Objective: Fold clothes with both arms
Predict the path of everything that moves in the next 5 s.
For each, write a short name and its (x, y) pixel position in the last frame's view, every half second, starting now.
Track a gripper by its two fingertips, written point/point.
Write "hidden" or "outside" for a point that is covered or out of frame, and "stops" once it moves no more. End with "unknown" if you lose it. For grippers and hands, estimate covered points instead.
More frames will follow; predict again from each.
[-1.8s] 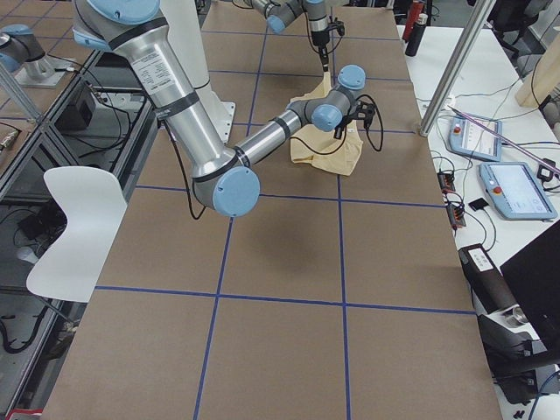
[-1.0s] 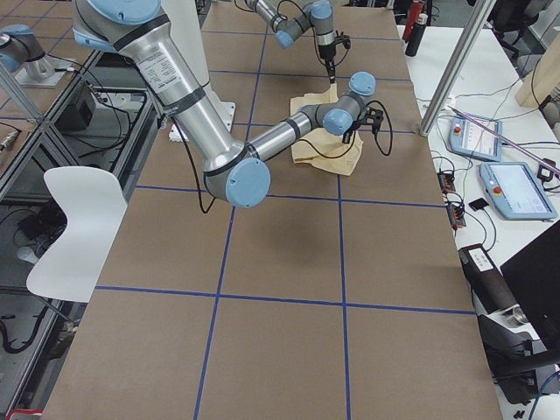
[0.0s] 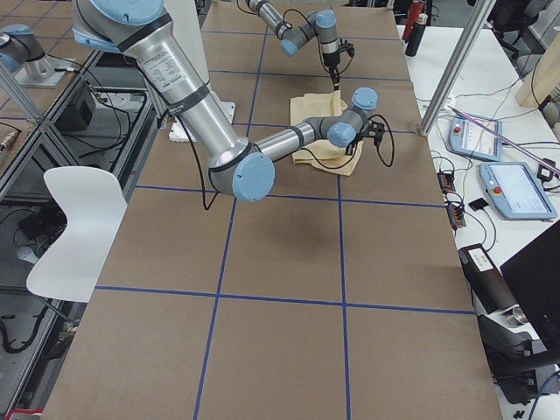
robot's left gripper: (336, 90)/(336, 90) (340, 89)/(340, 89) (343, 86)/(343, 87) (344, 87)/(344, 87) (343, 86)/(343, 86) (342, 84)/(344, 88) (340, 77)/(344, 84) (339, 73)/(342, 79) stops
robot's right gripper: (347, 153)/(347, 153) (350, 155)/(350, 155) (354, 156)/(354, 156) (350, 155)/(350, 155) (348, 155)/(347, 156) (352, 152)/(350, 162) (347, 146)/(345, 165) (321, 150)/(317, 168) (302, 152)/(297, 169) (297, 153)/(293, 167) (299, 150)/(295, 162)

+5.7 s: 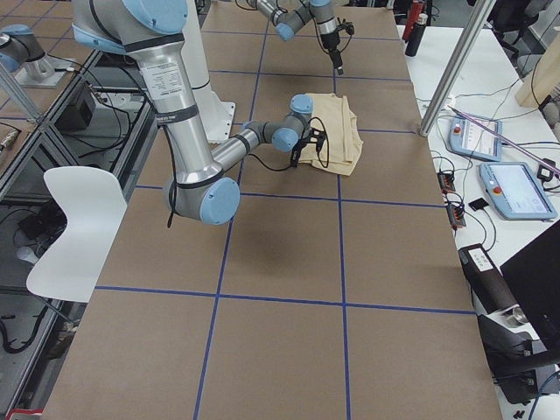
pale yellow shirt: (327, 132) (327, 132) (322, 135) (312, 140) (297, 147) (272, 155) (264, 158) stops
robot's left gripper: (337, 69)/(340, 75) (337, 69)/(340, 75) (336, 69)/(340, 75) (336, 69)/(340, 75) (336, 69)/(340, 75) (337, 68)/(340, 74) (336, 68)/(340, 73) (326, 72)/(329, 77) (292, 94)/(296, 98) (270, 106)/(274, 112) (268, 110)/(271, 116)
robot's right gripper: (297, 156)/(294, 167) (296, 160)/(296, 161) (296, 157)/(295, 158) (283, 148)/(283, 148) (255, 158)/(255, 158) (219, 161)/(219, 161) (214, 158)/(213, 160) (252, 134)/(245, 148) (289, 120)/(282, 136) (305, 113)/(299, 131) (306, 113)/(301, 131)

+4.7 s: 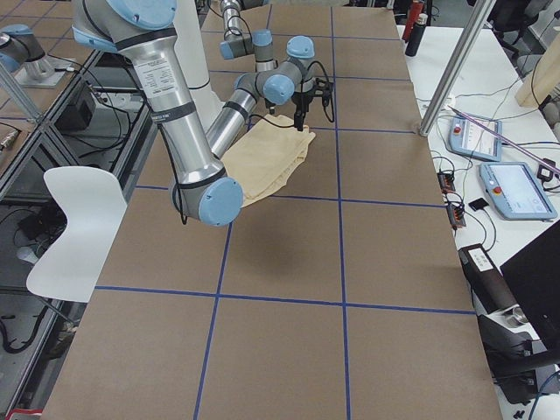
pale yellow shirt: (262, 158) (262, 158) (262, 158) (262, 158) (262, 158) (262, 158) (263, 157) (265, 155) (270, 152) (286, 145) (301, 139)
robot's left gripper: (268, 109)/(272, 115) (268, 111)/(271, 117) (268, 112)/(271, 118) (268, 115)/(271, 120) (269, 115)/(272, 121) (269, 117)/(271, 121) (270, 119)/(270, 119) (276, 116)/(277, 116) (292, 113)/(292, 113) (316, 112)/(316, 112) (341, 111)/(342, 111)

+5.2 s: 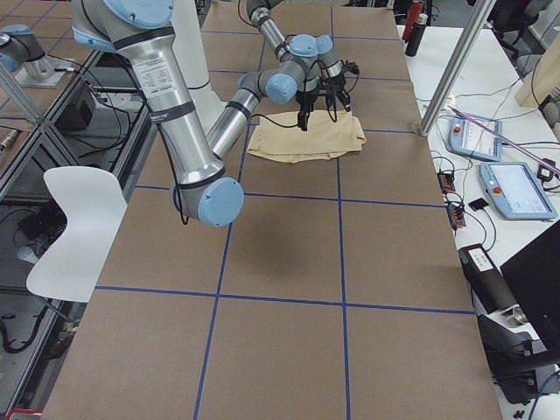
robot's left gripper: (347, 112)/(347, 112) (357, 110)/(357, 110) (358, 102)/(362, 105) (343, 85)/(347, 89) (333, 76)/(336, 80) stops
robot's right gripper: (310, 112)/(305, 130) (311, 113)/(305, 131) (309, 115)/(304, 132) (298, 119)/(297, 135) (286, 123)/(291, 137) (278, 128)/(284, 139) (274, 135)/(280, 143) (271, 138)/(275, 143) (269, 140)/(273, 145) (271, 141)/(273, 144) (272, 143)/(272, 143)

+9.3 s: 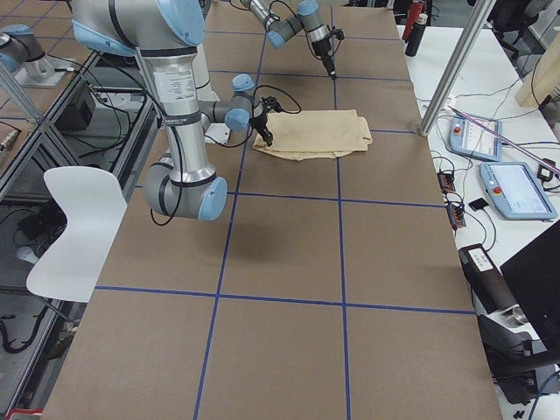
robot's right gripper: (266, 141)/(270, 146) (267, 143)/(270, 147) (267, 144)/(270, 147) (269, 146)/(269, 146) (267, 148)/(267, 149) (264, 152)/(264, 152) (264, 149)/(266, 153) (271, 142)/(278, 154) (272, 145)/(279, 157) (270, 148)/(277, 160) (270, 151)/(277, 163)

